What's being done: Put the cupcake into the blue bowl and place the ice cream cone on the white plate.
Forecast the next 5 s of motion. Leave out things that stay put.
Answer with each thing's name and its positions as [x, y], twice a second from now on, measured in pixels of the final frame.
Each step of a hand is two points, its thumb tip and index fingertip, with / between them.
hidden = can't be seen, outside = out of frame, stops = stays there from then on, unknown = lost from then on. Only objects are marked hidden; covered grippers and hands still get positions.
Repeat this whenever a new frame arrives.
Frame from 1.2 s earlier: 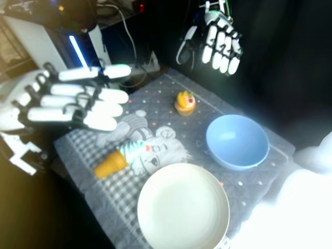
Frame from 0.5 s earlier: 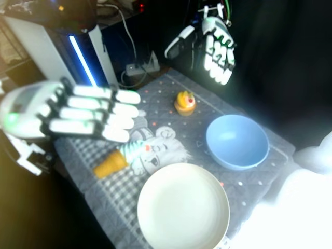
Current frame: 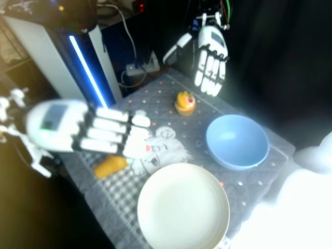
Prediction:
toy cupcake with fruit topping: [185, 103] [185, 103] [185, 103] [185, 103] [184, 102] [184, 102] [185, 95] [188, 86] [211, 81] [238, 97] [245, 117]
toy ice cream cone: [121, 158] [121, 158] [121, 158] [121, 158] [121, 158] [120, 158] [123, 150] [127, 137] [145, 141] [163, 159] [170, 176]
left robot hand: [109, 118]/[149, 122] [112, 126]/[149, 144] [114, 136]/[150, 149] [115, 145]/[150, 159] [116, 148]/[143, 161] [118, 150]/[136, 162] [120, 144]/[134, 157] [123, 133]/[136, 148] [138, 137]/[154, 153] [157, 154]/[176, 170] [167, 170]/[187, 187]
right robot hand: [165, 63]/[197, 85] [163, 68]/[191, 98] [167, 74]/[194, 106] [170, 81]/[197, 114] [172, 86]/[194, 113] [175, 91]/[190, 111] [178, 86]/[190, 104] [183, 74]/[192, 95] [202, 69]/[217, 91] [223, 88]/[248, 108] [230, 109]/[256, 130]

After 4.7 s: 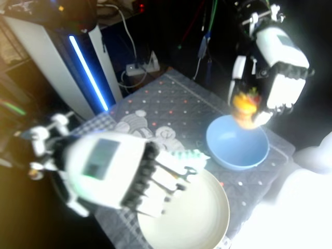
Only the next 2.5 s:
toy cupcake with fruit topping: [246, 109] [244, 122] [244, 126] [242, 130] [239, 140] [230, 146]
toy ice cream cone: [168, 169] [172, 181] [174, 182] [170, 199] [167, 227] [170, 238]
left robot hand: [163, 163]/[184, 179] [169, 174]/[189, 192] [171, 176]/[192, 192] [170, 174]/[204, 194] [169, 172]/[208, 195] [169, 171]/[209, 193]
right robot hand: [230, 103]/[258, 121] [230, 112]/[255, 135] [231, 117]/[255, 139] [229, 120]/[254, 147] [229, 122]/[256, 150] [228, 121]/[257, 151]

